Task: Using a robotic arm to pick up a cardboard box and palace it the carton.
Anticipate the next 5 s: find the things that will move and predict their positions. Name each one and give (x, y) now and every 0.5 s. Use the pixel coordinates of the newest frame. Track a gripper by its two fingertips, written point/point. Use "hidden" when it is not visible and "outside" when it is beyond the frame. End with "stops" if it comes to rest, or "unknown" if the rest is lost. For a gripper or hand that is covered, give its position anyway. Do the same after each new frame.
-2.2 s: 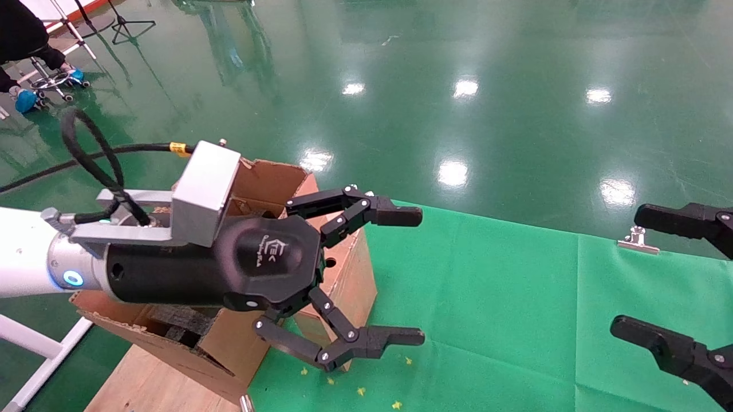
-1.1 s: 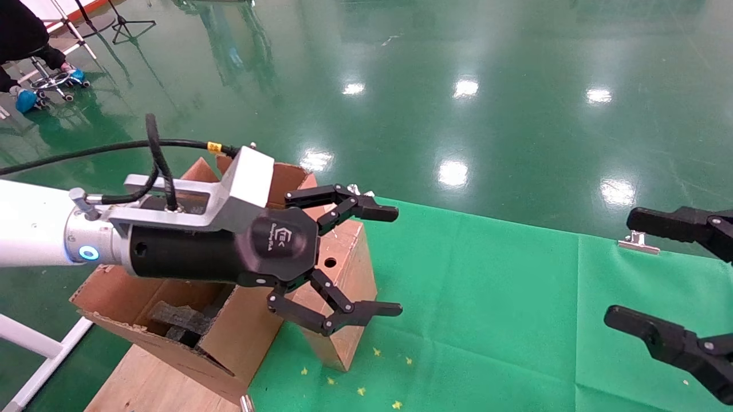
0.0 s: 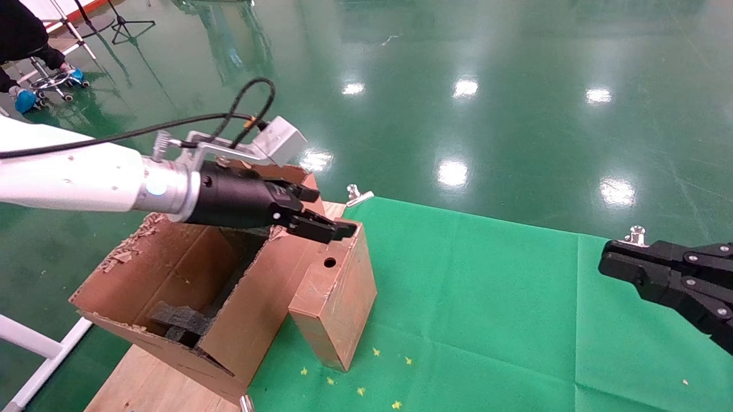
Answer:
small brown cardboard box: (333, 294) (333, 294) (333, 294) (334, 294) (329, 266) (317, 197) (247, 181) (161, 205) (163, 240) (173, 258) (178, 263)
robot's left gripper: (353, 232)/(328, 201) (358, 264)/(333, 233) (360, 273)/(336, 241) (360, 273)/(337, 242) (359, 268)/(342, 244) (345, 196)/(336, 184) (230, 106)/(219, 94) (177, 176)/(166, 168) (170, 205)/(160, 199) (180, 230)/(170, 224) (185, 240)/(175, 234)
robot's right gripper: (722, 297)/(726, 280) (722, 291)/(724, 286) (723, 291)/(724, 285) (722, 297)/(726, 280) (727, 322)/outside outside outside stops

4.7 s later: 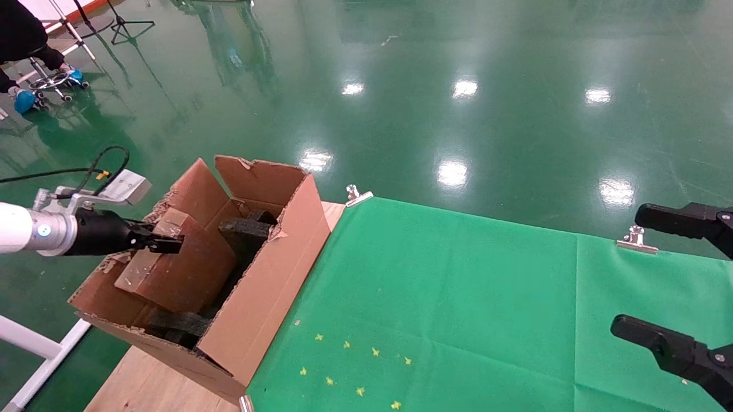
small brown cardboard box: (175, 262) (180, 263) (209, 276) (215, 278) (215, 278) (215, 278) (215, 278) (215, 278) (215, 278) hidden hidden
robot's left gripper: (182, 237)/(173, 231) (185, 241)/(175, 234) (195, 234)/(177, 222) (255, 183)/(233, 162) (269, 176)/(246, 152) (295, 172)/(273, 144) (331, 180)/(312, 142) (370, 208)/(355, 157) (406, 278)/(400, 198) (420, 344)/(422, 236) (418, 332)/(419, 229)

